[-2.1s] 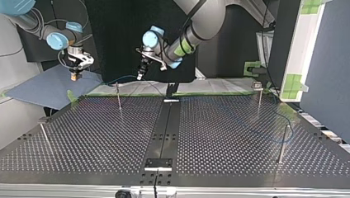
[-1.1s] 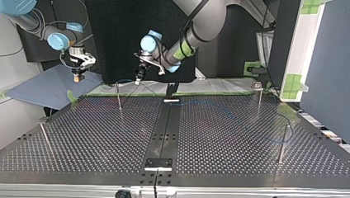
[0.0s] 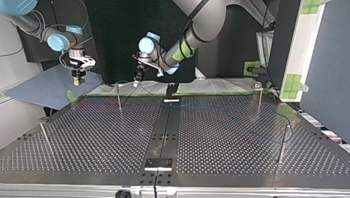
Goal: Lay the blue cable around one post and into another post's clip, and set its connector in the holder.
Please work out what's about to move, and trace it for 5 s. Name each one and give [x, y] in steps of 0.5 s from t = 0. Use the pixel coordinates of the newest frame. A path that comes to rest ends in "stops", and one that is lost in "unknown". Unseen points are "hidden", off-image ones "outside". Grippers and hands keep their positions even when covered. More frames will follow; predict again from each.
robot's left gripper: [135, 85] [135, 85] [132, 85] [134, 86] [136, 90] [138, 90] [140, 89] [138, 88] [143, 82] [140, 79] [138, 79]

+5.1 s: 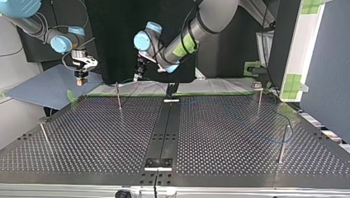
robot's left gripper: [137, 78] [141, 71] [139, 65] [136, 66] [137, 67] [141, 69] [141, 70] [143, 69] [143, 70] [148, 75] [153, 77]

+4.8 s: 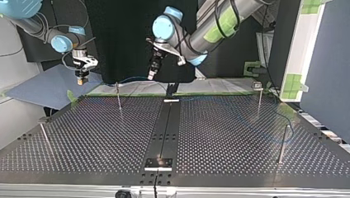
blue cable with connector: [200, 98] [200, 98] [200, 98] [200, 98] [200, 98] [200, 98] [199, 98] [197, 99] [196, 99] [195, 100] [193, 102]
robot's left gripper: [150, 76] [157, 77] [164, 76] [176, 70] [182, 60] [187, 49] [196, 38] [198, 37] [199, 37] stops
robot's right gripper: [83, 81] [84, 81] [85, 81] [86, 82] [87, 82] [87, 82] [80, 85] [74, 92] [78, 95] [77, 99] [74, 104]

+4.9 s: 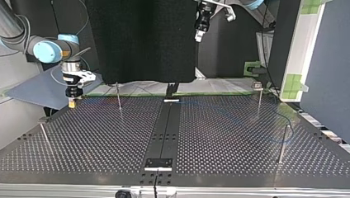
blue cable with connector: [194, 102] [190, 104] [186, 104] [184, 104] [181, 103] [179, 103] stops
robot's right gripper: [75, 103] [68, 106] [61, 108] [54, 106] [47, 103] [42, 103] [41, 108] [42, 110] [44, 109] [40, 111] [43, 111]

